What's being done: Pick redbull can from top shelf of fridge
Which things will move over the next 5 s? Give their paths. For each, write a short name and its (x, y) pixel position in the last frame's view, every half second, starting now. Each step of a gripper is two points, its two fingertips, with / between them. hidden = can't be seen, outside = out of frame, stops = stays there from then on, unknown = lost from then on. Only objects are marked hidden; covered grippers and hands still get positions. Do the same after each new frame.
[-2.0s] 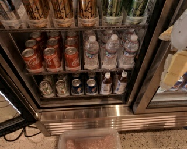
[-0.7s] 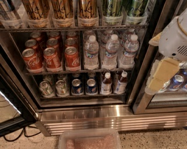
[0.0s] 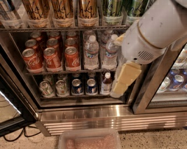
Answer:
robot gripper with yellow fingers: (114, 95)/(115, 42) (101, 97)/(100, 43) (86, 97)/(86, 42) (57, 88)/(66, 29) (42, 82)/(56, 21) (28, 87)/(48, 25) (11, 91)/(38, 28) (4, 89)/(35, 26) (0, 86)/(31, 23) (0, 78)/(27, 23) (0, 58)/(20, 29)

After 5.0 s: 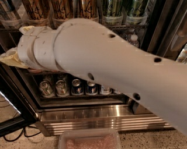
robot gripper with yellow fingers: (0, 58)/(20, 29) (3, 56)/(25, 28) (0, 57)/(24, 25) (0, 54)/(20, 24) (0, 54)/(18, 27) (0, 51)/(15, 28) (0, 48)/(13, 26) (0, 41)/(18, 18) (0, 34)/(19, 12) (0, 33)/(18, 12) (0, 32)/(18, 11)

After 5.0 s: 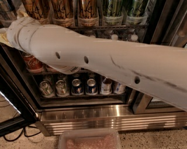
robot gripper with yellow fingers: (0, 32)/(18, 11) (0, 27)/(16, 7) (0, 22)/(14, 3) (0, 18)/(13, 0) (0, 16)/(13, 0) (0, 15)/(12, 0) (0, 13)/(12, 1) (0, 12)/(11, 4) (1, 12)/(11, 5) (1, 12)/(11, 5) outside

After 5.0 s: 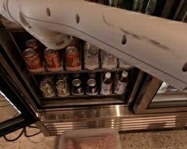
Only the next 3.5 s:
blue and silver Red Bull can: hidden hidden hidden hidden (1, 9) (4, 18) (10, 22) (10, 21)
robot gripper with yellow fingers: outside outside outside outside (0, 7)/(3, 0) (0, 16)/(7, 7) (0, 17)/(13, 10) (0, 17)/(14, 10)

